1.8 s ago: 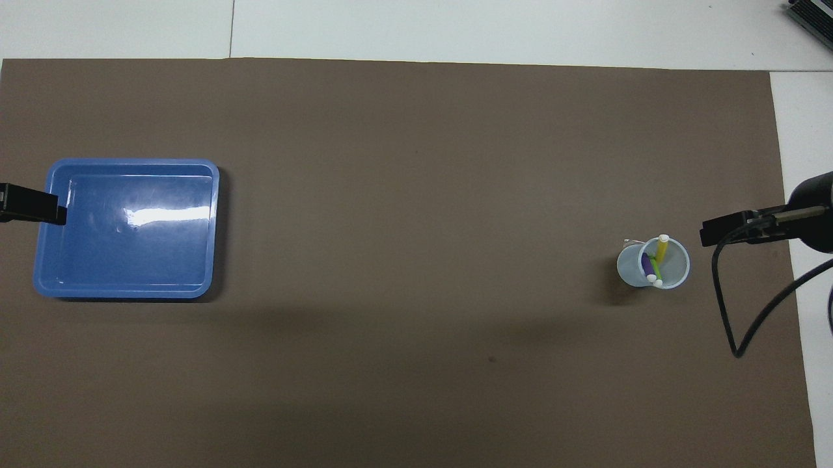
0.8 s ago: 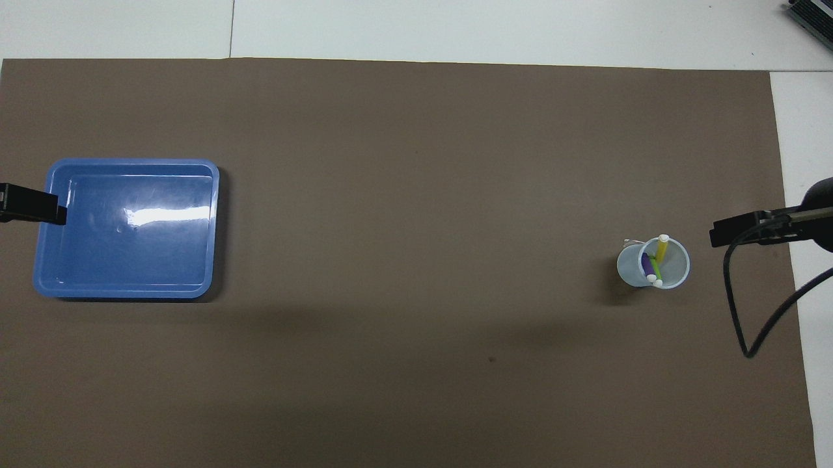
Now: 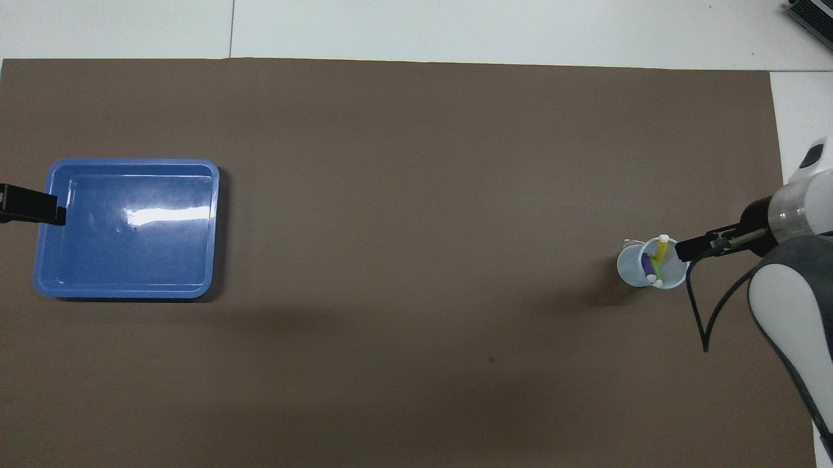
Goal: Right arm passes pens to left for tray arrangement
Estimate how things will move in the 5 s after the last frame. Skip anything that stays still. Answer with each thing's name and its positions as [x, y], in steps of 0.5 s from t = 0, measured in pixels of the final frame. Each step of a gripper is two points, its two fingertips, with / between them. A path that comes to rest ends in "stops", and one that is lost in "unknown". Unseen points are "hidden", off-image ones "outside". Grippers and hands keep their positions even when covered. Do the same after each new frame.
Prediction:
yellow pen: [660, 254] [660, 254] [660, 254] [660, 254] [660, 254] [661, 255] [675, 255] [683, 249] [628, 244] [492, 244] [407, 250]
robot's left gripper: [56, 215]/outside [58, 217]/outside [57, 218]/outside [102, 246]/[31, 248] [192, 266]/[138, 301] [282, 251]/[261, 315] [329, 259]/[330, 326] [332, 260]/[335, 327] [326, 255]/[334, 321] [333, 246]/[347, 314] [392, 262]/[417, 329]
robot's right gripper: [738, 236]/[682, 251] [689, 242]/[656, 257] [684, 235]/[651, 250] [677, 248]/[647, 256] [678, 243]/[648, 251] [676, 242]/[655, 247] [680, 243]/[671, 245] [716, 227]/[706, 231] [644, 228]/[633, 230] [520, 220]/[510, 216] [413, 251]/[405, 244]

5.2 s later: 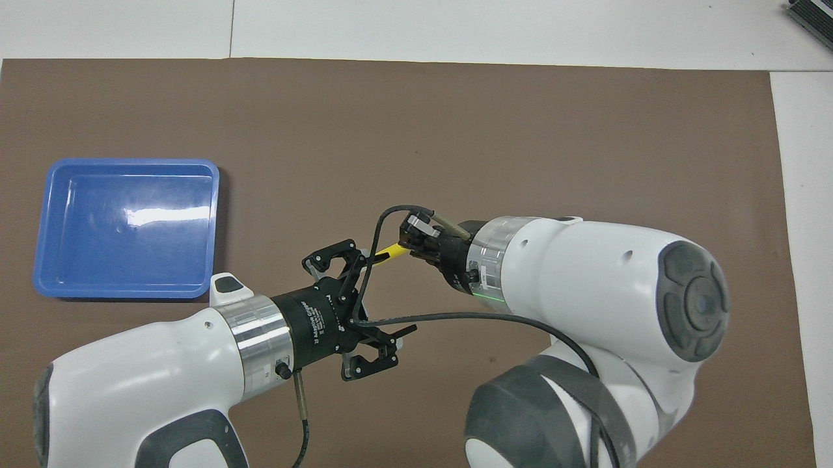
yellow pen: [389, 254] [389, 254] [389, 254] [389, 254] [389, 252] [393, 250] [398, 267] [361, 326] [248, 321] [174, 298] [162, 272]
robot's left gripper: [384, 257]/[410, 323] [372, 240]/[393, 297] [376, 225]/[398, 279] [385, 229]/[400, 269] [392, 242]/[397, 253] [392, 241]/[397, 253] [393, 257]/[394, 269] [360, 309]/[353, 317] [253, 315]/[243, 317] [171, 291]/[161, 291] [171, 262]/[161, 261]
robot's right gripper: [414, 247]/[405, 240] [417, 245]/[408, 238] [418, 245]/[409, 238] [418, 244]/[409, 238] [418, 243]/[409, 237] [424, 245]/[408, 232] [498, 243]/[444, 225] [586, 263]/[529, 264] [672, 281]/[623, 279] [681, 296]/[638, 291] [678, 296]/[636, 290]

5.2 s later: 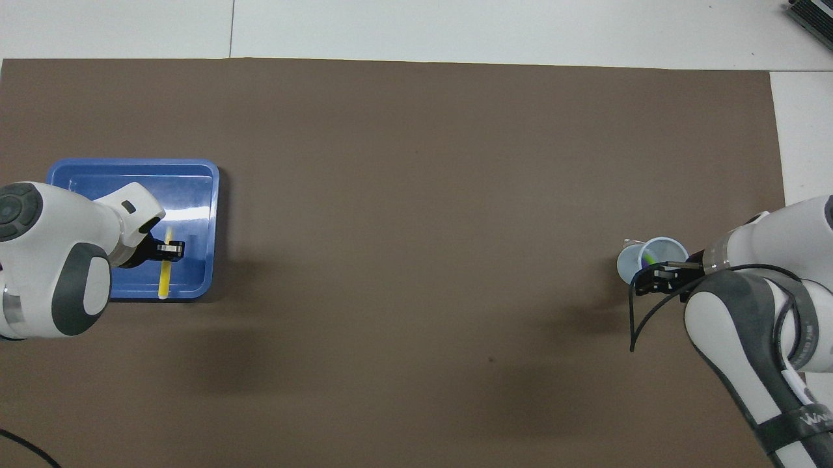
yellow pen: [167, 264] [170, 251] [171, 239] [173, 235] [173, 235] [173, 235] [173, 235] hidden hidden hidden hidden
robot's left gripper: [174, 254]/[165, 254] [183, 240]/[174, 240] [179, 228]/[169, 228] [193, 227]/[155, 227] [191, 225]/[144, 225] [172, 226]/[121, 231] [197, 234]/[146, 258] [244, 222]/[213, 274] [264, 203]/[258, 271] stops
robot's right gripper: [682, 296]/[640, 290] [675, 295]/[648, 291] [677, 291]/[658, 288] [678, 289]/[660, 288] [679, 285]/[658, 283] [669, 279]/[647, 276] [667, 280]/[645, 277] [674, 284]/[652, 281] [672, 289]/[650, 287] [672, 289]/[656, 288] [674, 289]/[657, 288]

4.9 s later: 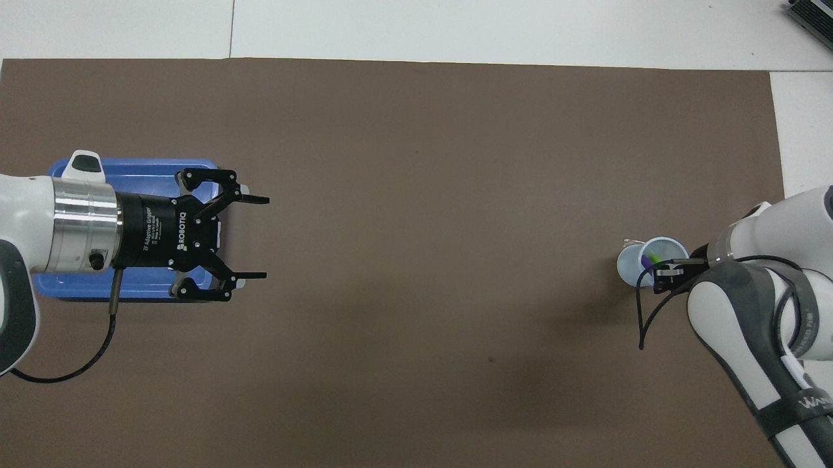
purple pen: [649, 270] [649, 268] [657, 268] [623, 263] [539, 261] [453, 263] [367, 266] [367, 264] [367, 266] [366, 262] [369, 255]
robot's left gripper: [264, 202]/[262, 270] [262, 201]/[259, 269] [262, 201]/[260, 269] [262, 198]/[260, 267] [269, 198]/[268, 267] [308, 207]/[303, 278] [344, 225]/[332, 294] [363, 236]/[352, 301] [366, 244]/[357, 294] [369, 238]/[357, 284] [381, 218]/[371, 262]
robot's right gripper: [674, 289]/[657, 288] [670, 288]/[661, 288] [678, 286]/[669, 286] [690, 274]/[680, 275] [574, 286]/[564, 289] [445, 287]/[434, 292] [396, 295]/[385, 302] [390, 284]/[379, 291] [389, 286]/[378, 293] [389, 285]/[378, 292] [394, 277]/[384, 284]

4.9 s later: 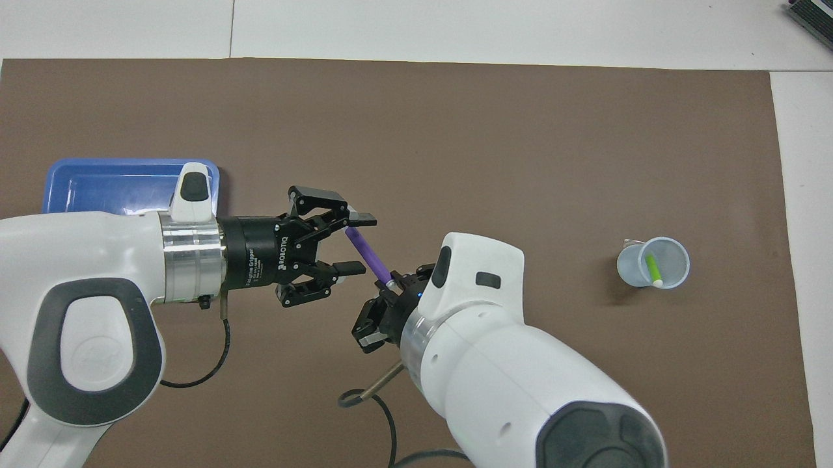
purple pen: [368, 255] [371, 256] [368, 255] [367, 254] [365, 250] [359, 256] [314, 284] [210, 300] [123, 284] [109, 258] [124, 239]
robot's left gripper: [373, 218]/[363, 263] [393, 226]/[383, 269] [373, 224]/[364, 263] [374, 238]/[371, 252] [374, 238]/[371, 251] [371, 241]/[368, 252] [346, 283]/[339, 290] [210, 304]/[200, 306] [127, 292]/[116, 291] [114, 261]/[105, 260] [131, 239]/[122, 238]
robot's right gripper: [394, 278]/[383, 286] [395, 277]/[384, 284] [392, 273]/[382, 281] [392, 273]/[381, 280] [394, 271]/[380, 280] [447, 253]/[389, 287] [543, 255]/[486, 286] [660, 247]/[603, 265] [681, 278]/[630, 276] [674, 287]/[632, 270] [675, 289]/[643, 277]

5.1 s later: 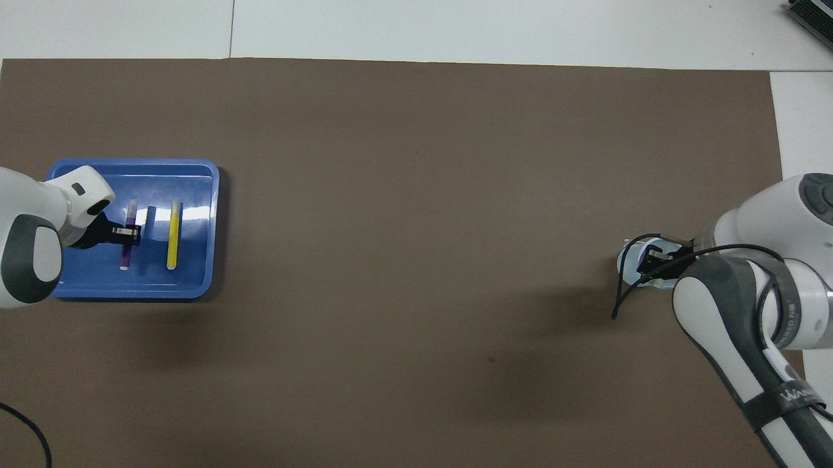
green pen: [652, 268] [652, 268] [654, 267] [667, 261] [615, 261] [500, 267] [404, 269] [352, 275] [339, 266] [342, 259] [344, 255]
robot's left gripper: [136, 238]/[127, 238] [140, 234]/[131, 234] [153, 232]/[115, 230] [154, 231]/[109, 229] [150, 218]/[103, 221] [205, 215]/[163, 246] [257, 205]/[229, 254] [283, 201]/[260, 258] [308, 216]/[290, 276] [314, 209]/[303, 267] [353, 212]/[335, 266]
robot's right gripper: [677, 291]/[645, 278] [670, 291]/[649, 282] [664, 289]/[655, 285] [687, 287]/[677, 284] [656, 292]/[644, 291] [521, 301]/[509, 305] [424, 298]/[413, 303] [376, 305]/[366, 311] [361, 285]/[350, 289] stops

